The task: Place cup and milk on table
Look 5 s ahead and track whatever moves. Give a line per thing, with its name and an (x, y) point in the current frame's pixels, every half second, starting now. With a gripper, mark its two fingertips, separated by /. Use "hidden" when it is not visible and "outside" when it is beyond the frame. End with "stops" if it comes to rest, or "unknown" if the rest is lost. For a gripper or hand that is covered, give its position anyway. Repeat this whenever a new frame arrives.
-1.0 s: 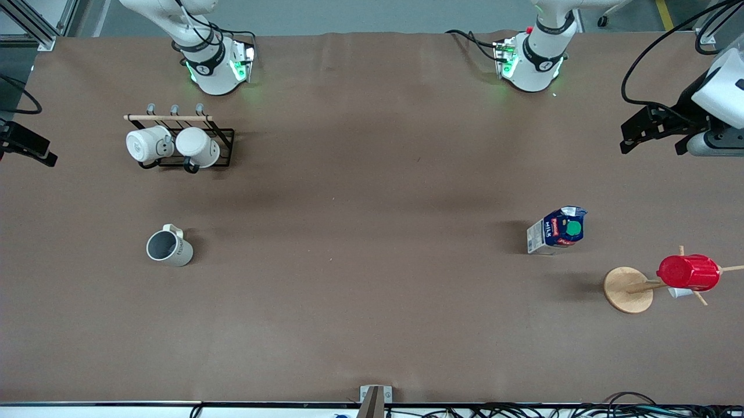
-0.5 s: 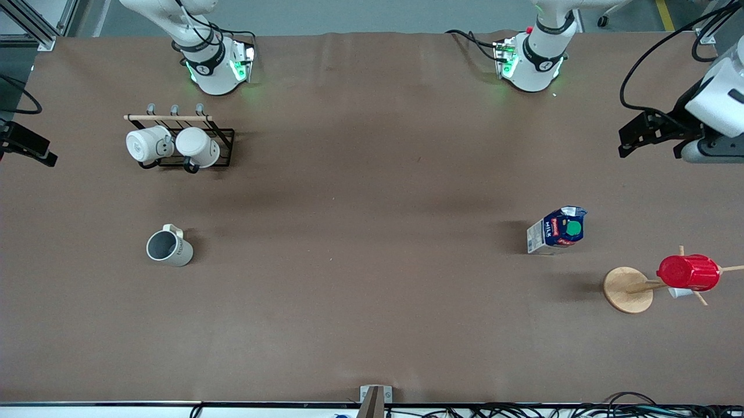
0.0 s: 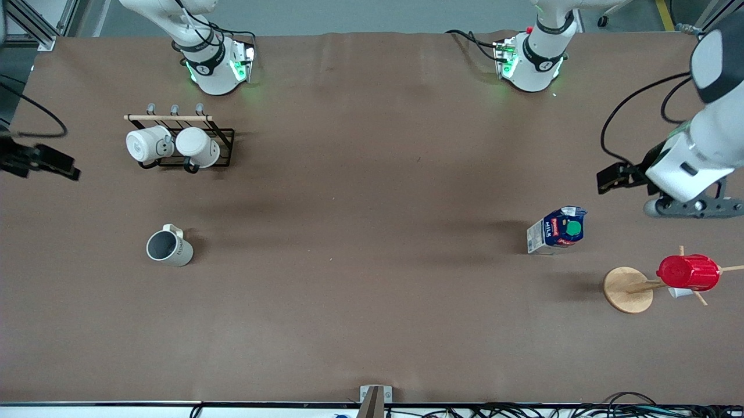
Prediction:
grey mug: (170, 246) (170, 246) (170, 246) (170, 246) (172, 246) (196, 240) (246, 232) (305, 224) (363, 217) (370, 218) (370, 218)
blue and white milk carton: (556, 231) (556, 231) (556, 231) (557, 232) (562, 236) (567, 240) (549, 240) (516, 239) (484, 237) (450, 234) (424, 227)
robot's left gripper: (600, 191)/(645, 192) (572, 215)/(612, 216) (558, 224)/(594, 225) (560, 226)/(585, 227) (564, 229)/(577, 229) (573, 233)/(587, 233) (564, 233)/(578, 235) (528, 229)/(542, 230) (485, 230)/(498, 229) (444, 228)/(456, 227) (418, 219)/(431, 219)
robot's right gripper: (34, 172)/(81, 175) (114, 227)/(151, 227) (126, 244)/(160, 241) (137, 246)/(167, 243) (154, 248)/(161, 247) (169, 240)/(171, 240) (258, 224)/(259, 224) (338, 209)/(339, 210) (357, 213)/(358, 213) (349, 213)/(366, 216) (295, 214)/(329, 223)

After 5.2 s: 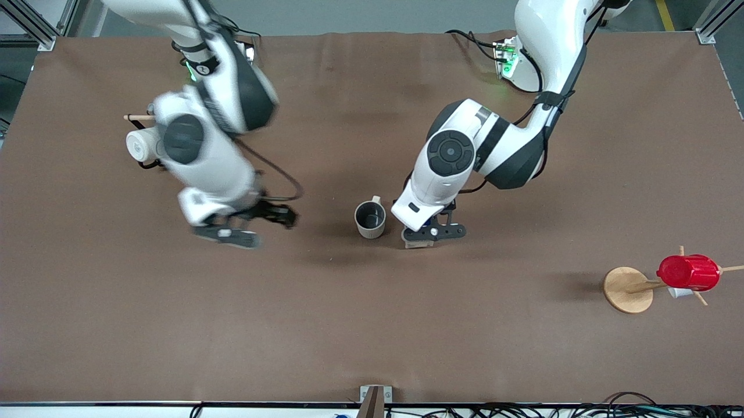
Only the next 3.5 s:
robot's left gripper: (411, 215)/(424, 215) (398, 214)/(412, 214) (387, 216)/(420, 215) (426, 222)/(464, 217) (529, 215)/(573, 211) (583, 196)/(631, 197) (606, 167)/(655, 169) (608, 156)/(657, 158)
robot's right gripper: (247, 214)/(283, 222) (103, 193)/(144, 200) (43, 161)/(87, 166) (27, 152)/(74, 156) stops

